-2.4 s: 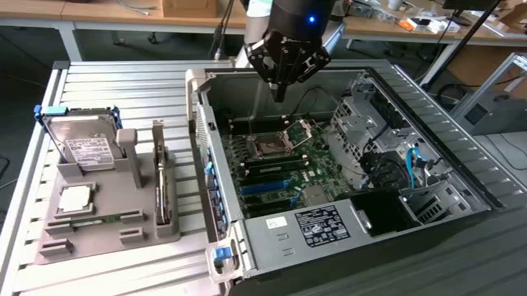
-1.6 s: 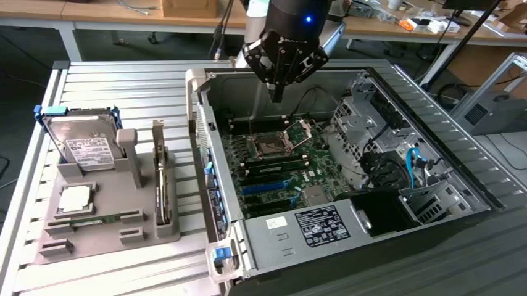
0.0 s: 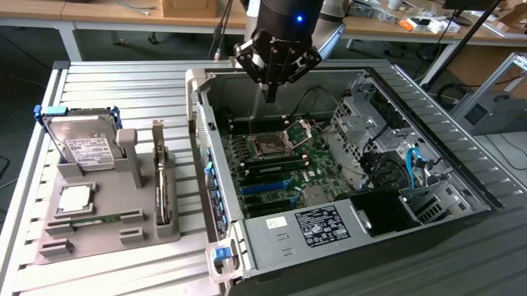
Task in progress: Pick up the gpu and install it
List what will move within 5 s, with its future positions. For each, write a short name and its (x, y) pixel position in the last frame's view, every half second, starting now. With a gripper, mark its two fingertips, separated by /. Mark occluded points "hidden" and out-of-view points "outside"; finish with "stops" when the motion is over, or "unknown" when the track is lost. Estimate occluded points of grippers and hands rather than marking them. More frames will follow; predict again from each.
gripper: (279, 102)/(279, 102) (277, 102)/(277, 102) (276, 102)/(276, 102) (274, 102)/(274, 102) (272, 102)/(271, 102) (270, 103)/(270, 103) (269, 103)/(269, 103) stops

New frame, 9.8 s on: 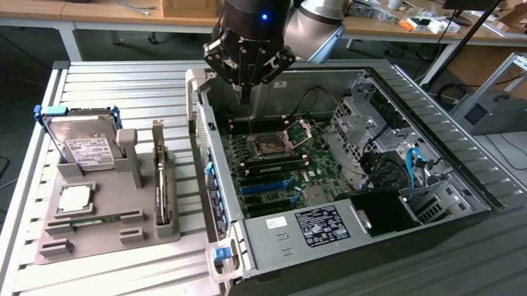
gripper: (256, 104)/(255, 104) (254, 104)/(254, 104) (253, 104)/(253, 104) (252, 104)/(252, 104) (252, 104)/(251, 104) (251, 104)/(250, 104) (249, 105)/(249, 105) (248, 105)/(247, 105) (247, 105)/(246, 105) (244, 105)/(244, 105) (240, 105)/(240, 105)

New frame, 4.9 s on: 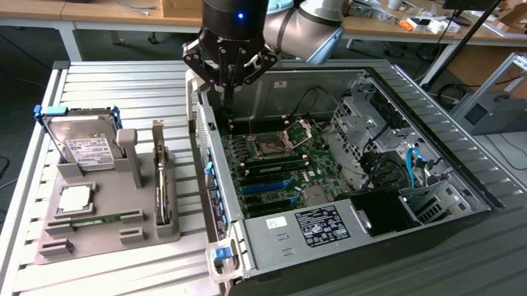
gripper: (241, 105)/(241, 105) (238, 106)/(237, 106) (234, 106)/(234, 106) (232, 106)/(232, 106) (230, 106)/(230, 106) (229, 106)/(229, 106) (228, 107)/(228, 107) (226, 107)/(226, 107) stops

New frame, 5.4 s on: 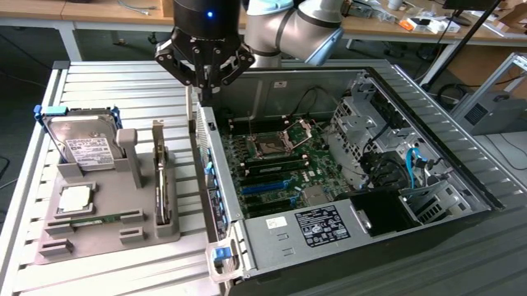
gripper: (221, 107)/(221, 107) (220, 107)/(220, 107) (219, 107)/(219, 107) (218, 107)/(218, 107) (216, 108)/(216, 108) (215, 108)/(214, 108) (212, 108)/(212, 108) (210, 108)/(209, 108) (207, 108)/(207, 108) (204, 109)/(204, 109) (202, 109)/(202, 109)

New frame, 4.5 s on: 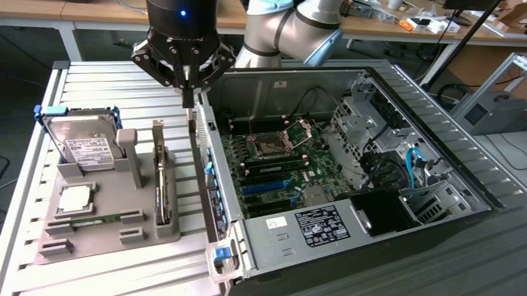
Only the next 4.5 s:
gripper: (204, 109)/(204, 109) (202, 109)/(202, 109) (199, 109)/(199, 109) (196, 110)/(196, 110) (195, 110)/(195, 110) (195, 110)/(195, 110) (195, 110)/(195, 110) (202, 109)/(188, 110) (205, 109)/(184, 110) (202, 109)/(182, 110)

